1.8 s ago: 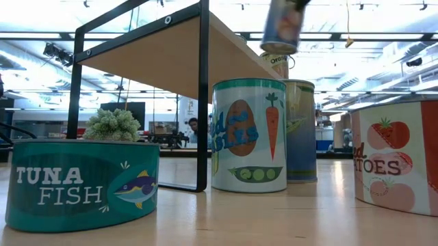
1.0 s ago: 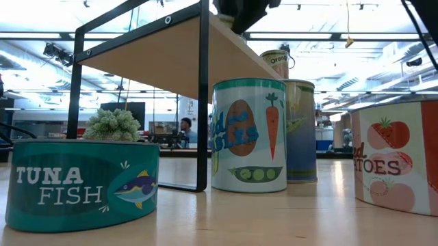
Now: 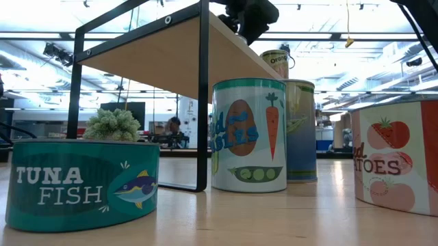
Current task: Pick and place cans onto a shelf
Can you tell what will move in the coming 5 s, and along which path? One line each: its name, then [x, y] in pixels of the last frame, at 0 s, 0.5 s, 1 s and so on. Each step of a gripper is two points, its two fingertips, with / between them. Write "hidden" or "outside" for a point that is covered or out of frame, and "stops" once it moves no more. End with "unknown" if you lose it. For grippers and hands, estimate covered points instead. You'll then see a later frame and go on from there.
yellow and blue peas can: [291, 131] [291, 131] [291, 131] [291, 131] [291, 131] [291, 131] [287, 131] [281, 132] [272, 132] hidden hidden
robot's left gripper: [159, 4]/outside [159, 4]/outside [159, 4]/outside [157, 1]/outside [153, 5]/outside [153, 5]/outside [150, 4]/outside stops
robot's right gripper: [235, 55]/[217, 57] [228, 57]/[213, 51] [225, 56]/[211, 49] outside outside [340, 36]/[304, 71] [326, 91]/[306, 108] [300, 115]/[284, 131] [288, 118]/[269, 130] [270, 124]/[260, 135] [265, 126]/[250, 133]

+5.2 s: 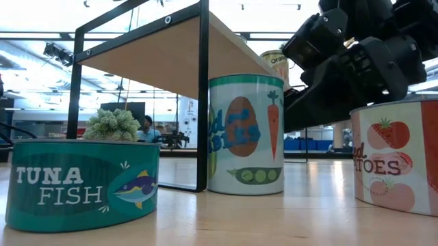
yellow and blue peas can: hidden hidden [292, 124] [292, 96] [293, 61] [289, 38] [268, 57] [267, 59] [265, 59] [259, 58] [256, 58]
robot's right gripper: [269, 128]/[250, 134] [265, 128]/[251, 133] [287, 127]/[268, 130] [331, 76]/[304, 90] [337, 37]/[316, 56] [293, 27]/[287, 43] [271, 55]/[272, 67] [279, 47]/[281, 60] [284, 44]/[286, 59] [273, 31]/[271, 54] [268, 42]/[271, 61]

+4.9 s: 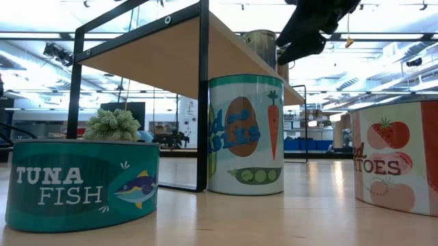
yellow and blue peas can: [259, 58] [241, 60] [241, 60] [241, 60] [241, 60] [240, 61] [243, 61] [248, 61] [252, 60] [255, 57] [257, 56]
robot's left gripper: [148, 2]/outside [149, 2]/outside outside [157, 1]/outside outside outside outside outside outside [159, 1]/outside [162, 10]/outside
robot's right gripper: [276, 46]/[278, 63] outside/[269, 21] [263, 17]/[251, 30] [250, 29]/[239, 39] [243, 31]/[236, 45] [239, 42]/[236, 55] [236, 44]/[240, 56] [244, 45]/[252, 56] [246, 47]/[257, 58] [245, 40]/[255, 51] [250, 40]/[259, 53]

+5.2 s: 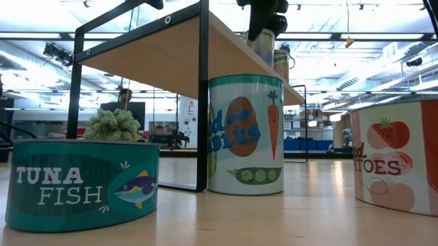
pale can with red picture: [229, 62] [229, 62] [229, 62] [231, 62] [238, 60] [245, 59] [248, 59] [249, 59] [249, 59] [248, 59] [243, 59]
robot's left gripper: [163, 17]/outside [164, 20]/outside [170, 24]/outside [197, 50]/[200, 31] [209, 58]/[216, 47] [220, 66]/[228, 60] [226, 63]/[233, 58] [219, 16]/[221, 2] outside outside outside
robot's right gripper: [251, 40]/[259, 52] [252, 38]/[260, 53] [250, 36]/[259, 49] [267, 17]/[275, 32] [285, 8]/[290, 21] [286, 10]/[292, 24] [287, 4]/[292, 21] outside outside/[282, 3] [263, 15]/[268, 43] [230, 43]/[244, 66]

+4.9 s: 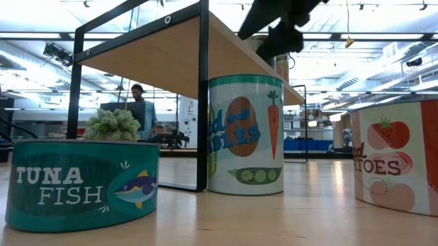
robot's left gripper: outside outside outside outside outside [181, 27]/[173, 21] [198, 42]/[191, 40] [198, 38]/[190, 36] [204, 61]/[194, 65] [199, 20]/[192, 16] [194, 12]/[187, 3]
robot's right gripper: [238, 40]/[251, 63] [236, 24]/[247, 53] [222, 32]/[236, 55] [201, 43]/[219, 60] [205, 30]/[221, 47] outside/[261, 19] outside/[274, 17] [271, 3]/[276, 20] [269, 1]/[275, 19] outside/[282, 10] outside/[326, 31]

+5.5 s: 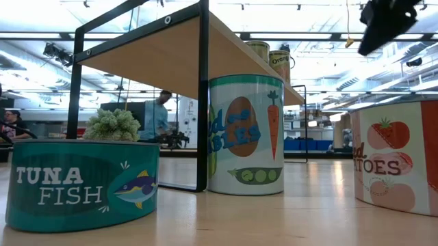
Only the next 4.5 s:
robot's left gripper: outside outside outside [129, 3]/outside [129, 7]/outside [129, 17]/[127, 2] [130, 22]/[128, 7] stops
robot's right gripper: [396, 13]/[362, 54] [427, 21]/[376, 67] outside/[333, 43] [384, 12]/[355, 53] [347, 45]/[318, 83] [343, 84]/[311, 117] [305, 69]/[276, 101] [289, 87]/[262, 113] [272, 103]/[249, 122] [253, 124]/[233, 135]

